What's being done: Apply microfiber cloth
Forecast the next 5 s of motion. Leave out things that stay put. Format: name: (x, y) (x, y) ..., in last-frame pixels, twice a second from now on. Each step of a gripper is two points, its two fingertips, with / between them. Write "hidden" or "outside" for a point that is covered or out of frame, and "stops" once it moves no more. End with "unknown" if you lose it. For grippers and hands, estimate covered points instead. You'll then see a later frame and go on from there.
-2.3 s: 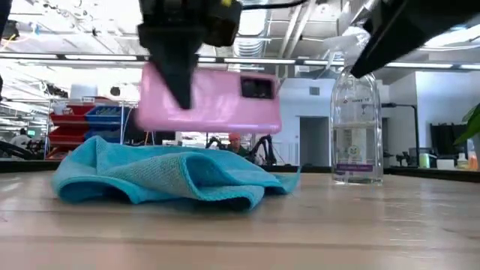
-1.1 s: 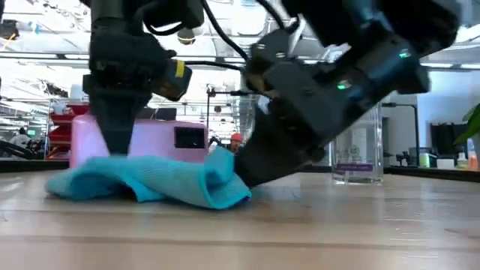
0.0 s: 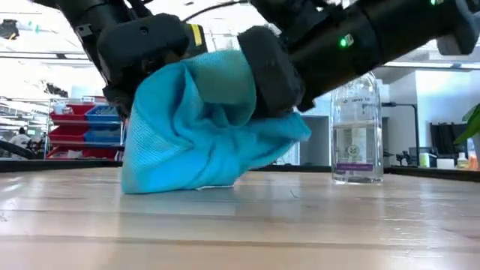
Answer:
pink smartphone: hidden (191, 101) (187, 86) (199, 18) (183, 11) (180, 21) hidden hidden hidden hidden hidden
blue microfiber cloth: (204, 126) (217, 84) (223, 57) (248, 15) (222, 17) (217, 32) (186, 47) (155, 62) (168, 63) (176, 64) (162, 65)
left gripper: (179, 143)/(174, 140) (179, 99)/(174, 103) (174, 77)/(170, 85) (184, 7)/(181, 16) (172, 2)/(169, 11) (169, 11)/(167, 20) outside outside outside outside outside
right gripper: (210, 114)/(206, 107) (210, 66)/(207, 59) (212, 32)/(209, 25) outside outside outside outside outside outside outside (171, 5)/(169, 0)

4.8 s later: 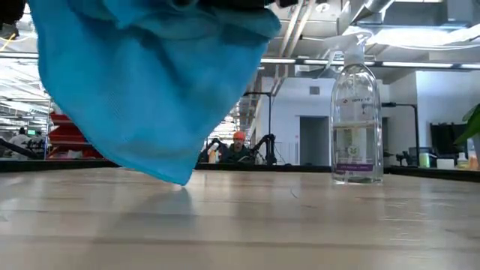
pink smartphone: hidden hidden (185, 3) (187, 7) (191, 13) (195, 17) hidden hidden hidden hidden (193, 2)
blue microfiber cloth: (150, 71) (181, 55) (211, 38) (225, 28) (226, 23) (221, 25) (199, 63) (224, 118) (183, 110) (206, 95) (265, 65)

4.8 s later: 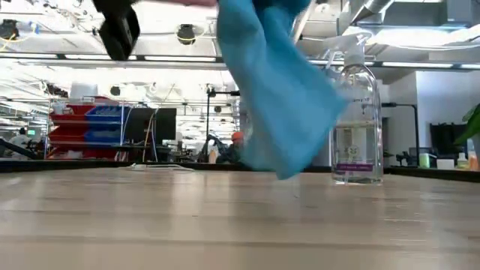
pink smartphone: (192, 1) (195, 4) hidden hidden hidden (187, 22) (171, 36) hidden hidden hidden hidden
blue microfiber cloth: (277, 79) (247, 43) (175, 63) (172, 70) (189, 54) (206, 38) (193, 44) (193, 49) (183, 51) (165, 65) (178, 98)
left gripper: outside outside outside outside outside (177, 11)/(173, 21) (163, 25)/(159, 34) (168, 25)/(165, 34) outside outside outside

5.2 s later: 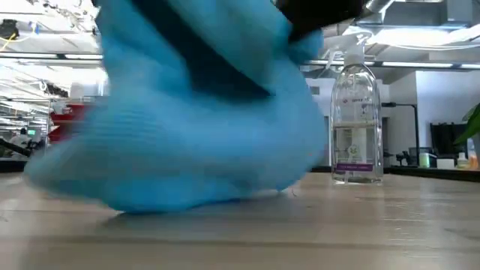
pink smartphone: hidden hidden (145, 2) (124, 4) hidden (205, 38) (220, 49) (245, 66) (242, 65) (222, 82) (202, 99)
blue microfiber cloth: (191, 116) (214, 149) (236, 182) stops
left gripper: outside outside outside outside outside (187, 24)/(181, 27) (202, 36)/(195, 38) (226, 56)/(217, 57) (258, 25)/(229, 39) (230, 53)/(209, 61) (202, 80)/(190, 84)
right gripper: (281, 45)/(275, 36) outside outside outside outside (256, 35)/(253, 26) (265, 42)/(261, 34) (281, 54)/(274, 47) (279, 53)/(273, 46) (329, 75)/(308, 72) (379, 97)/(343, 98)

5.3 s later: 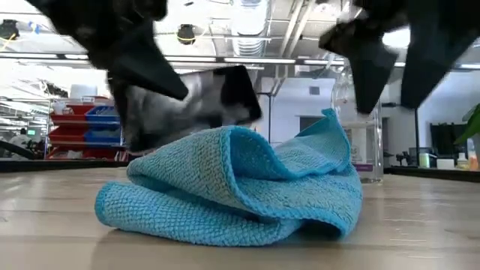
pink smartphone: (191, 110) (184, 81) (197, 71) (209, 72) (206, 78) (205, 81) hidden hidden hidden hidden hidden
blue microfiber cloth: (236, 182) (233, 184) (204, 141) (227, 173) (228, 177) (205, 160) (182, 130) (185, 127) (189, 124) (192, 122) (197, 121)
left gripper: (185, 97)/(178, 97) (185, 67)/(179, 70) (197, 53)/(191, 58) (210, 58)/(203, 62) (208, 65)/(201, 69) (208, 66)/(201, 70) (209, 58)/(202, 63) (211, 45)/(204, 50) (213, 33)/(206, 38) (212, 24)/(206, 29) (208, 19)/(202, 25)
right gripper: (409, 110)/(365, 114) (321, 165)/(315, 155) (229, 51)/(225, 43) (261, 86)/(257, 78) (289, 119)/(298, 122) (243, 112)/(260, 119) (204, 62)/(199, 51) (203, 58)/(198, 49) (203, 55)/(198, 46) (205, 45)/(200, 37) (210, 26)/(206, 19)

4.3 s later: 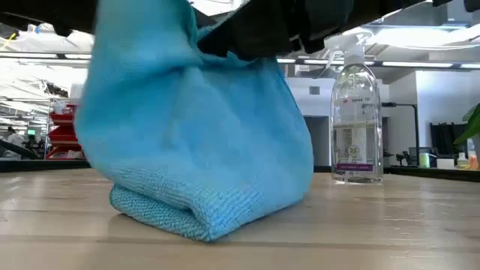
pink smartphone: hidden hidden hidden hidden hidden (205, 14) (209, 12) (210, 6) (211, 6) (206, 10) (215, 2)
blue microfiber cloth: (191, 122) (195, 121) (200, 120) (217, 112) (242, 99) (255, 94) (269, 99) (283, 104) (269, 101) (263, 105) (287, 133)
left gripper: (214, 25)/(207, 31) (210, 21)/(203, 26) (206, 17)/(200, 22) (204, 11)/(198, 17) (203, 5)/(197, 10) (205, 3)/(199, 8) (209, 5)/(203, 11) outside outside (205, 0)/(199, 5) outside
right gripper: (203, 52)/(197, 44) (208, 34)/(203, 26) (213, 15)/(209, 9) outside outside outside outside outside outside outside (287, 63)/(281, 53)

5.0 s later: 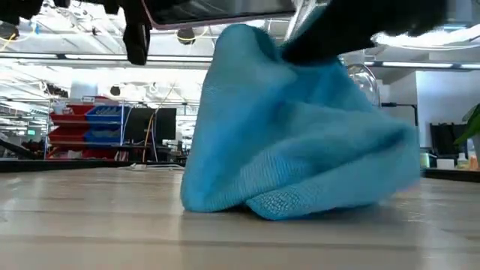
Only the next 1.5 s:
pink smartphone: (215, 2) (211, 3) (208, 3) (205, 4)
blue microfiber cloth: (287, 133) (277, 119) (267, 106) (261, 97)

